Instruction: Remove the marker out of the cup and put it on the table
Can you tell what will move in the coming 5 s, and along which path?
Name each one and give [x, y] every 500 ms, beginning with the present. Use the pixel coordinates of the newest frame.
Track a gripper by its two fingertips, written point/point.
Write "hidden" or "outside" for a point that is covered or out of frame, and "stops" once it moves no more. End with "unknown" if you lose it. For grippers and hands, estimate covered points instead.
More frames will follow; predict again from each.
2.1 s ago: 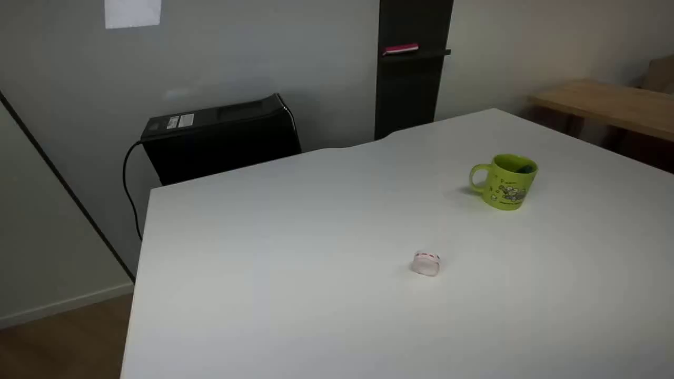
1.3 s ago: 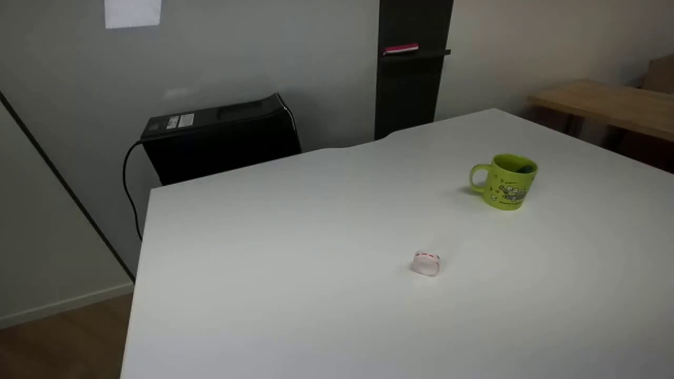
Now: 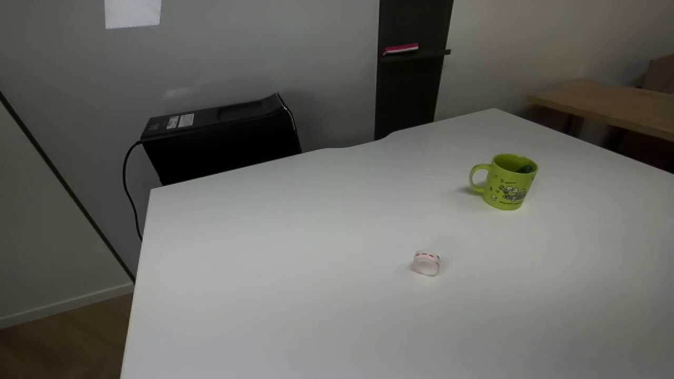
gripper: outside outside outside outside outside outside outside/[669, 161] [630, 155]/[626, 178] [605, 154]/[595, 177] [586, 148]/[575, 171] [571, 148]/[560, 171]

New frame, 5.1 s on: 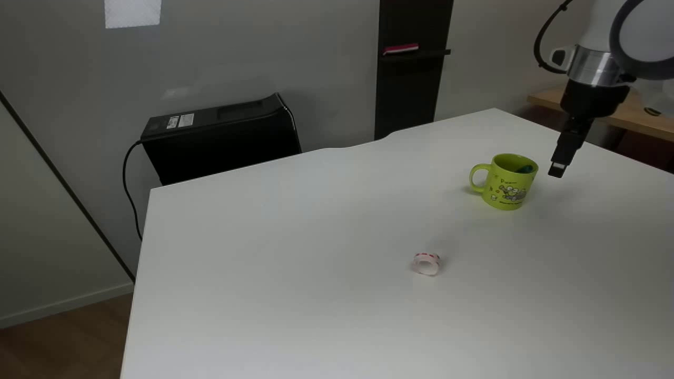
green marker: [513, 181] [513, 181] [513, 181] [512, 180] [512, 180] [511, 179] [510, 176] [510, 174] [512, 167] [516, 153] [521, 137]
lime green mug: [506, 182] [506, 182] [506, 182] [506, 182] [506, 181] [505, 180] [503, 177] [503, 175] [502, 172] stops
gripper: [567, 150]/[556, 173] [556, 155]/[545, 178] [548, 151]/[537, 175] [545, 148]/[533, 173] [544, 147]/[532, 173] [543, 147]/[531, 173] [537, 156]/[530, 171] [535, 161]/[533, 167] [536, 158]/[533, 163] [541, 140]/[537, 145] [545, 127]/[541, 131]

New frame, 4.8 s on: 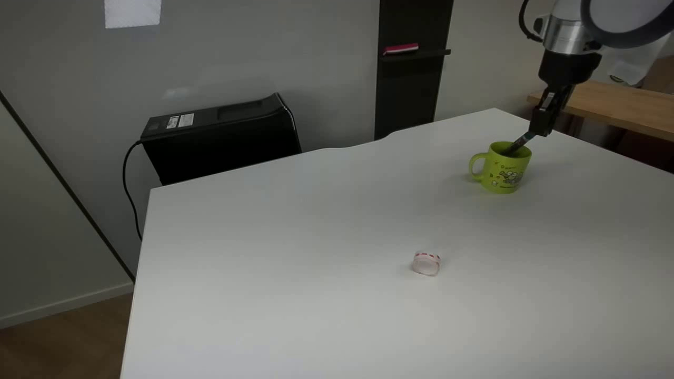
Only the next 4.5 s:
green marker: [519, 144] [524, 125] [524, 113] [502, 147] [480, 182] [476, 202] [490, 221] [494, 226] stops
gripper: [543, 132]/[539, 137] [551, 113]/[547, 117] [550, 99]/[546, 102] [519, 123]/[517, 127] [500, 176]/[499, 182] [500, 203]/[499, 210] [525, 231]/[525, 238] [539, 220]/[536, 237] [548, 184]/[536, 206] [557, 162]/[528, 175]

